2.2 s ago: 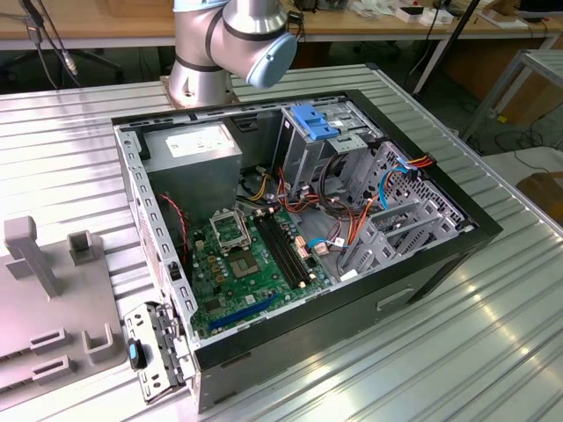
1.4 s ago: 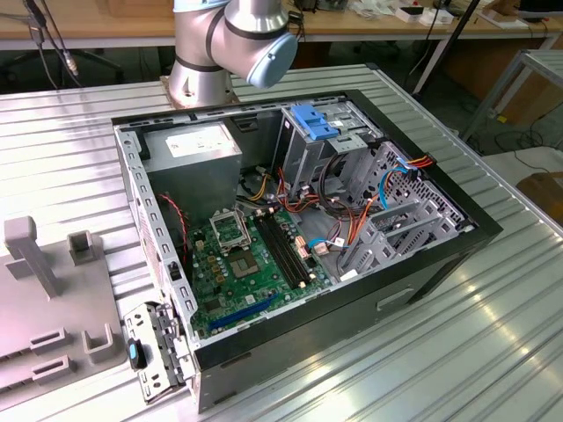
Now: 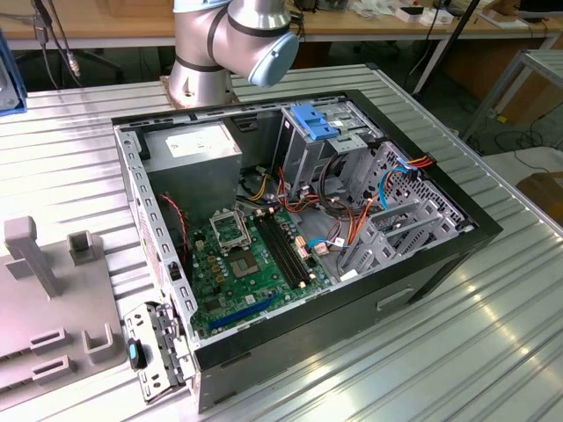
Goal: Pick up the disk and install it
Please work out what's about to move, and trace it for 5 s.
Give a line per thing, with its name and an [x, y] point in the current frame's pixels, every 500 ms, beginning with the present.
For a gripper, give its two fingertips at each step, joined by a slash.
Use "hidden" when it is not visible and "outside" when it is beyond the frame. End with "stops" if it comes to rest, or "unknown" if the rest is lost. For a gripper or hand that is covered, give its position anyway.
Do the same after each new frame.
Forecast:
hard disk in blue caddy: [4, 66] [10, 53] [15, 47] [20, 45] [24, 43] [35, 41] [73, 40] [111, 39] [132, 41] [153, 43] [174, 45]

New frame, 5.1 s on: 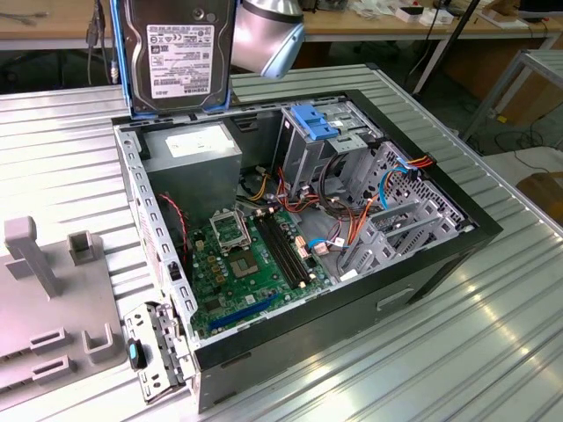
hard disk in blue caddy: [178, 46] [187, 59] [198, 71] [216, 74] [226, 75] [237, 77] [253, 82] [270, 88] [287, 93] [304, 98] [305, 98]
gripper: outside outside/[158, 12] [162, 14]/[171, 31] [182, 17]/[192, 33] [193, 19]/[203, 35] [204, 21]/[215, 37] [217, 24]/[229, 40] [231, 36]/[243, 52] [260, 50]/[274, 67] [284, 52]/[298, 69] [284, 52]/[298, 69]

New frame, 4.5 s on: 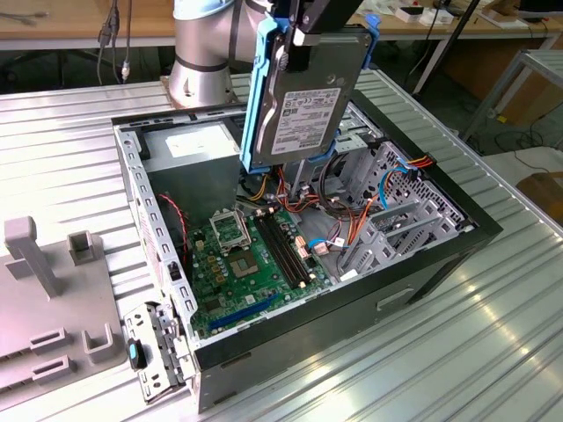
hard disk in blue caddy: [304, 98] [305, 98] [305, 98] [305, 98] [307, 102] [315, 111] [324, 115] [333, 119] [343, 120] [355, 119] [362, 118]
gripper: [284, 52]/[298, 69] [284, 52]/[298, 69] [284, 52]/[298, 68] [284, 52]/[298, 68] [285, 53]/[299, 69] [293, 63]/[308, 81] [301, 73]/[316, 91] [312, 75]/[328, 92] [330, 75]/[346, 92] [343, 74]/[360, 91] [347, 74]/[363, 91]

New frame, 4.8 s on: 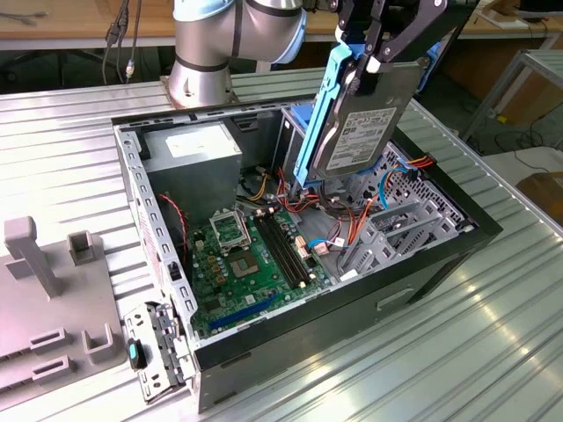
hard disk in blue caddy: [362, 118] [363, 118] [363, 118] [365, 118] [372, 117] [378, 116] [384, 115] [386, 118] [388, 121] [392, 124] [398, 129]
gripper: [347, 74]/[363, 91] [347, 74]/[364, 91] [347, 74]/[364, 91] [349, 74]/[365, 90] [356, 73]/[373, 90] [367, 73]/[383, 89] [371, 73]/[388, 88] [372, 73]/[388, 89] [374, 77]/[391, 93] [381, 81]/[398, 98] [392, 92]/[410, 109]

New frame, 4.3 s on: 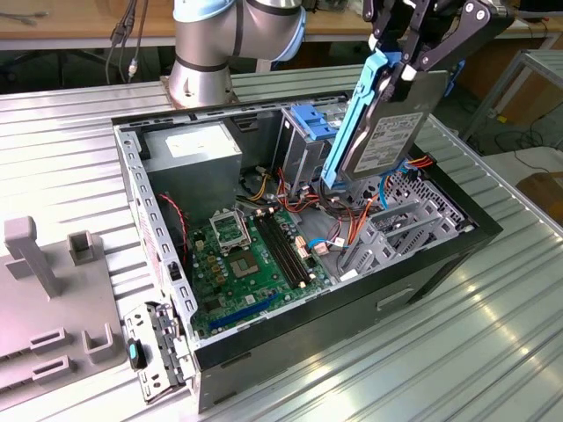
hard disk in blue caddy: [390, 122] [396, 127] [401, 132] [407, 137] [413, 142] [419, 148] [425, 155] [431, 161] [433, 166] [432, 169] [432, 171]
gripper: [378, 80]/[395, 96] [387, 87]/[404, 104] [398, 99]/[416, 116] [399, 100]/[418, 118] [406, 100]/[425, 118] [411, 103]/[430, 121] [426, 111]/[445, 128] [432, 126]/[450, 142] [433, 130]/[451, 146] [433, 133]/[450, 149] [431, 137]/[448, 153]

